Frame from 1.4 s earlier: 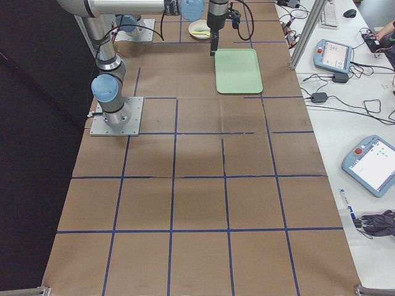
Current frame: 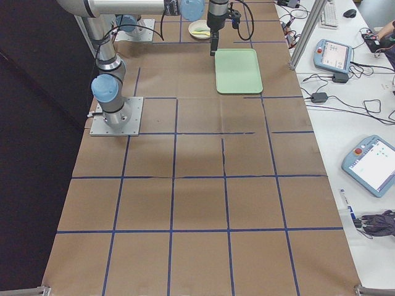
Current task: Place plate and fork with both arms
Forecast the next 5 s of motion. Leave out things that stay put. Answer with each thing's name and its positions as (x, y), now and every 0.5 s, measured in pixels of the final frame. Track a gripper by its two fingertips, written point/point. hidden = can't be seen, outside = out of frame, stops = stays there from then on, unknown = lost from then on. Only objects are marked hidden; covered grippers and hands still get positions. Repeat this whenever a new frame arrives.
white round plate: (202, 30) (202, 30) (202, 30) (202, 30) (202, 30) (202, 30) (202, 30) (203, 30) (203, 30) (203, 30) (214, 34)
yellow plastic fork: (202, 33) (202, 33) (202, 33) (202, 33) (202, 33) (202, 33) (202, 33) (203, 33) (203, 33) (203, 33) (214, 38)
pale green spoon: (204, 30) (204, 30) (204, 30) (204, 30) (204, 30) (204, 30) (204, 30) (204, 30) (205, 30) (205, 30) (216, 35)
robot's left gripper: outside outside outside outside/(193, 1) (200, 6)/(200, 11) (202, 14)/(202, 17) (203, 17)/(203, 20) (203, 20)/(203, 21) (203, 20)/(203, 21) (204, 19)/(204, 19) (208, 17)/(208, 17)

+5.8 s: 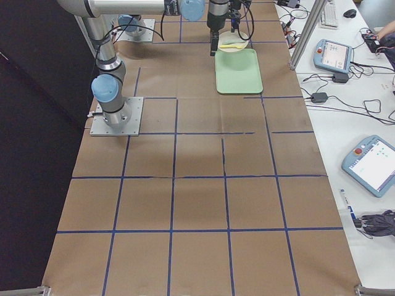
white round plate: (233, 41) (239, 54) (241, 61) (240, 65) stops
yellow plastic fork: (231, 47) (238, 59) (240, 66) (240, 70) stops
pale green spoon: (234, 43) (240, 54) (242, 61) (242, 65) stops
robot's left gripper: (231, 30)/(231, 30) (239, 45)/(239, 45) (240, 51)/(240, 52) (239, 54)/(239, 54) (238, 55)/(238, 56) (238, 45)/(238, 49) (225, 11)/(224, 18) outside/(203, 0) outside outside outside
robot's right gripper: (212, 43)/(212, 55) (212, 43)/(212, 55) (212, 43)/(212, 55) (212, 43)/(212, 55) (212, 43)/(212, 55) (212, 43)/(212, 55) (212, 43)/(212, 55) (213, 43)/(213, 55) (220, 41)/(220, 53) (228, 39)/(229, 50) (233, 38)/(234, 49)

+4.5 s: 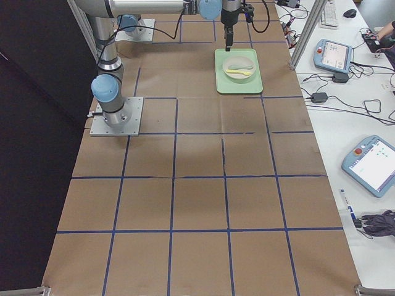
robot's right gripper: (228, 39)/(229, 50) (233, 38)/(234, 49) (237, 48)/(238, 58) (239, 58)/(239, 67) (239, 64)/(239, 68) (239, 67)/(239, 70) (239, 69)/(239, 73) (238, 70)/(238, 74) (238, 71)/(238, 74) (238, 71)/(238, 73) (240, 69)/(240, 70)

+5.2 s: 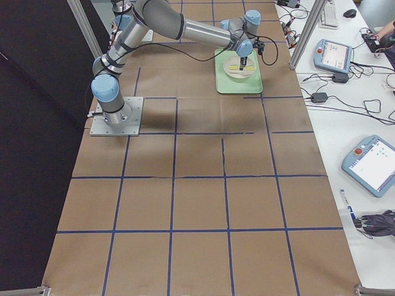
yellow plastic fork: (242, 68) (242, 65) (242, 64) (242, 73) (242, 78) (241, 83) stops
robot's right gripper: (241, 68)/(241, 69) (241, 60)/(241, 61) (241, 67)/(242, 68) (242, 79)/(242, 80) (241, 84)/(242, 85) (241, 83)/(241, 84) (242, 79)/(243, 86) (242, 68)/(243, 79) (235, 56)/(238, 68) (216, 48)/(217, 60) (210, 44)/(210, 56)

